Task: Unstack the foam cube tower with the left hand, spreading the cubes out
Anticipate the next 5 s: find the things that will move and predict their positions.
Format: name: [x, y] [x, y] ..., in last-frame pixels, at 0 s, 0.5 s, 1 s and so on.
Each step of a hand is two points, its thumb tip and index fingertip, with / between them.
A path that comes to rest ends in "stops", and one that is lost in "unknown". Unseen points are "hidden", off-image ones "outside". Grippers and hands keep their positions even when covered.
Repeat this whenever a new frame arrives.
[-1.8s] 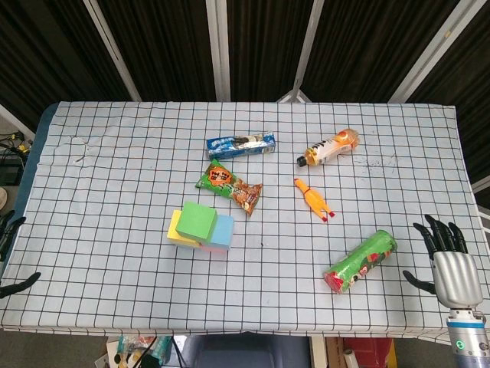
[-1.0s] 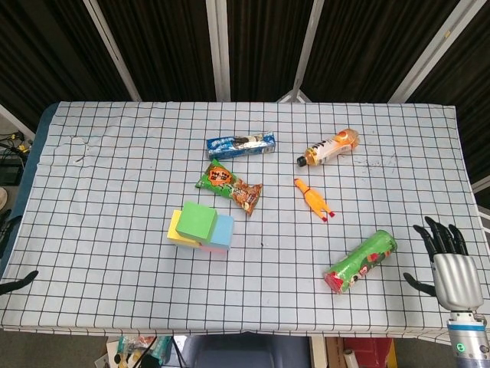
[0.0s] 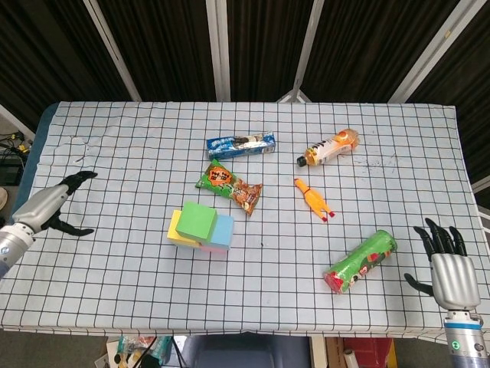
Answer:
green foam cube: [197, 222] [197, 222] [197, 222] [197, 222] [195, 215] [194, 210] [188, 240] [180, 261] [178, 246] [147, 185] [134, 188]
yellow foam cube: [185, 228] [185, 228] [185, 228] [185, 228] [185, 228] [185, 228] [185, 228] [185, 228] [185, 217] [155, 152] [159, 108]
light blue foam cube: [188, 233] [188, 233] [188, 233] [188, 233] [188, 233] [188, 233] hidden hidden hidden [191, 202] [191, 202]
left robot hand: [93, 231]/[96, 174] [129, 231]/[139, 174] [163, 233]/[180, 176] [182, 239]/[201, 184] [186, 229]/[200, 191] [186, 226]/[198, 189] [177, 254]/[193, 218] [168, 273]/[187, 240] [167, 258]/[185, 228] [136, 198]/[150, 166] [128, 204]/[136, 170]

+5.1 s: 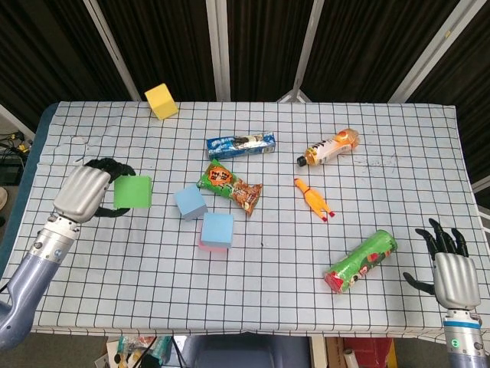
green foam cube: [132, 192] [129, 216] [122, 224] stops
light blue foam cube: [217, 230] [217, 230] [217, 230] [217, 230] [217, 230] [217, 230] [214, 226] [198, 201] [136, 182] [138, 169] [136, 160]
left robot hand: [128, 209]/[134, 174] [126, 231]/[131, 199] [132, 241]/[145, 191] [162, 242]/[178, 189] [193, 245]/[211, 191] [213, 246]/[231, 197] [213, 242]/[227, 205] [200, 217]/[210, 184] [139, 199]/[145, 166] [142, 185]/[145, 150] [141, 206]/[144, 155]
right robot hand: [404, 274]/[416, 230] [404, 274]/[416, 230] [406, 272]/[419, 228] [407, 271]/[421, 228] [410, 270]/[425, 227] [412, 269]/[428, 226] [413, 268]/[430, 226] [416, 268]/[433, 225] [411, 268]/[428, 226] [410, 268]/[426, 225] [409, 268]/[424, 226]

